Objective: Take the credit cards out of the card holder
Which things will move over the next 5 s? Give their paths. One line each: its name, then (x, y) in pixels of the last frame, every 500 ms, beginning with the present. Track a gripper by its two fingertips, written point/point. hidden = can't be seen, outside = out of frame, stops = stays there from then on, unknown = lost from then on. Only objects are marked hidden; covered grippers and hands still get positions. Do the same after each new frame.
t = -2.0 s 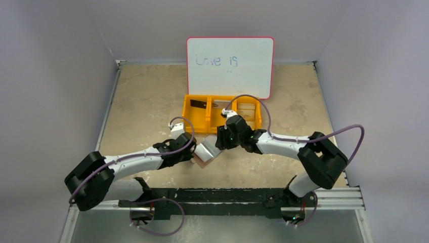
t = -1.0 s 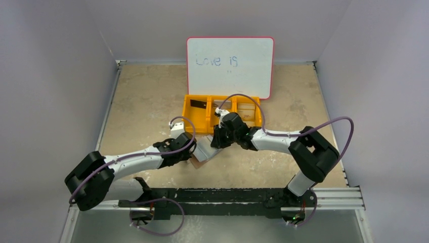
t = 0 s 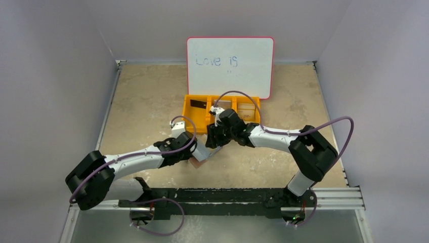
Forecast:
left gripper: (195, 150)/(192, 157) (194, 148)/(191, 156) (183, 148)/(182, 154) (195, 136)/(193, 142) (205, 144)/(202, 149) (205, 148)/(201, 153) (204, 148)/(202, 152) (205, 148)/(202, 153) (204, 149)/(202, 154) stops
right gripper: (206, 145)/(212, 148) (200, 150)/(209, 152) (195, 154)/(205, 155) (208, 138)/(216, 143) (214, 142)/(219, 146) (214, 140)/(219, 143) (215, 140)/(219, 142) (216, 142)/(220, 145) (214, 145)/(218, 148) (212, 147)/(216, 150) (210, 148)/(214, 150)

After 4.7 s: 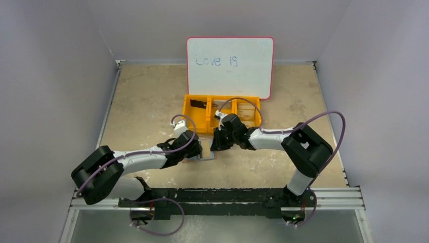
gold card with black stripe: (206, 149) (205, 149) (205, 148) (204, 148) (203, 149) (203, 149) (201, 149) (199, 150) (198, 150) (196, 151) (193, 152)
left gripper: (202, 149)/(200, 155) (201, 148)/(200, 154) (200, 148)/(199, 153) (199, 148)/(198, 153) (198, 148)/(196, 153) (197, 148)/(195, 154) (195, 149)/(193, 155) (193, 151)/(191, 156) (192, 152)/(190, 156) (190, 153)/(188, 157) (187, 154)/(186, 158)

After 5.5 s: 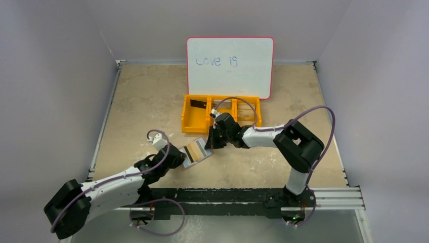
gold card with black stripe: (192, 152) (193, 152) (195, 151) (197, 149) (200, 147) (196, 150) (193, 151) (190, 153) (192, 148) (194, 143) (196, 140)
left gripper: (186, 155)/(184, 158) (188, 150)/(188, 158) (193, 149)/(190, 156) (194, 148)/(191, 155) (194, 148)/(192, 153) (190, 151)/(188, 155) (188, 152)/(186, 155) (185, 152)/(184, 155) (187, 146)/(185, 149) (189, 142)/(187, 146) (191, 140)/(189, 144)
right gripper: (204, 148)/(208, 149) (204, 148)/(208, 149) (204, 148)/(208, 149) (206, 146)/(210, 147) (207, 144)/(211, 145) (206, 144)/(210, 146) (204, 142)/(209, 144) (202, 140)/(207, 143) (199, 141)/(205, 143) stops

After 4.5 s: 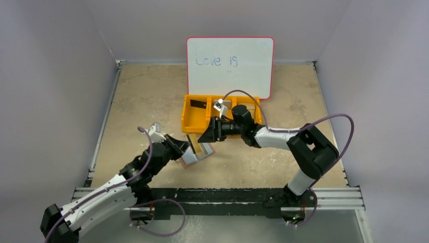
gold card with black stripe: (194, 143) (196, 140) (199, 138) (201, 135) (219, 121) (240, 104) (251, 107) (248, 113) (246, 115) stops
left gripper: (189, 142)/(187, 146) (191, 140)/(189, 144) (193, 138)/(191, 142) (196, 136)/(191, 143) (193, 135)/(188, 145) (188, 135)/(184, 145) (188, 134)/(184, 145) (188, 134)/(184, 145) (186, 132)/(182, 144) stops
right gripper: (198, 140)/(202, 142) (200, 139)/(203, 140) (202, 137)/(204, 139) (205, 135)/(206, 137) (223, 121)/(224, 123) (244, 105)/(246, 107) (254, 105)/(256, 108) (250, 109)/(253, 112) (247, 110)/(251, 113) (246, 106)/(253, 109) (247, 96)/(254, 103)

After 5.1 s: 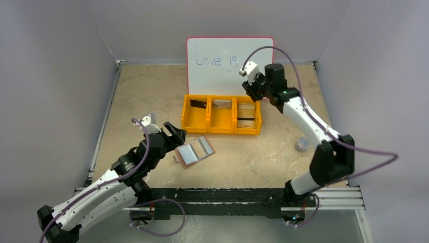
left gripper: (185, 132)/(182, 143) (186, 132)/(184, 142) (188, 134)/(187, 142) (187, 141)/(186, 148) (184, 149)/(182, 155) stops
right gripper: (247, 93)/(254, 101) (230, 117)/(237, 123) (217, 135)/(224, 140) (206, 146)/(212, 149) (201, 148)/(206, 151) (200, 149)/(206, 152) (200, 149)/(205, 153) (199, 150)/(204, 154) (194, 147)/(199, 149) (189, 149)/(193, 150) (191, 145)/(197, 146)

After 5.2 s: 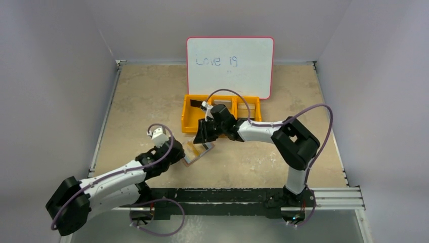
brown card holder with clear sleeves: (196, 150) (197, 150) (197, 150) (198, 149) (201, 151) (205, 150) stops
second gold card with black stripe: (198, 148) (201, 147) (201, 147) (202, 147) (204, 149) (207, 148) (209, 148) (211, 148) (213, 148) (217, 140) (232, 117)
left gripper: (184, 151)/(183, 157) (187, 149)/(185, 156) (188, 149)/(185, 156) (188, 149)/(185, 156) (187, 149)/(185, 156) (188, 150)/(186, 156) (195, 145)/(193, 153) (204, 143)/(200, 151) (205, 144)/(201, 152) (204, 144)/(200, 153) (201, 145)/(197, 153)
right gripper: (194, 142)/(199, 144) (193, 148)/(198, 149) (192, 147)/(197, 148) (193, 146)/(197, 148) (201, 147)/(204, 149) (203, 148)/(206, 150) (203, 148)/(206, 150) (205, 148)/(208, 150) (209, 148)/(212, 150) (219, 140)/(221, 142) (235, 118)/(237, 121)

